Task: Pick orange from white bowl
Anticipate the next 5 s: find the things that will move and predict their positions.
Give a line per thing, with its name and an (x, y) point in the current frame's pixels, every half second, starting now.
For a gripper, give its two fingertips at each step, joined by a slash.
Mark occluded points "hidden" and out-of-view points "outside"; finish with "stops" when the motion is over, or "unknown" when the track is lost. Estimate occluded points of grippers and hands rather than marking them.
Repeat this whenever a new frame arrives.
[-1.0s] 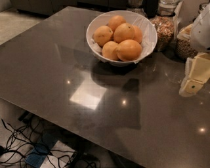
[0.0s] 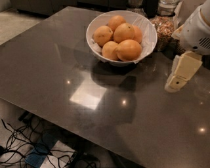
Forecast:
robot gripper with cream fingers: (169, 89)/(173, 36) (157, 84)/(163, 32) (147, 81)/(163, 33) (135, 75)/(161, 34) (127, 66)/(154, 33) (126, 64)/(152, 32) (125, 61)/(149, 33) (122, 58)/(144, 34) (120, 57)/(141, 34) (119, 57)/(139, 35) (118, 60)/(138, 38)

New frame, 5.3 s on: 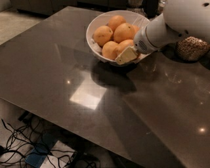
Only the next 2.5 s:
large orange: (129, 51) (128, 50) (126, 50) (126, 49) (130, 44) (134, 44)
robot gripper with cream fingers: (118, 62)/(136, 39) (118, 61)/(136, 39) (118, 60)/(135, 39) (120, 59)/(135, 38) (125, 56)/(139, 31) (131, 57)/(141, 30)

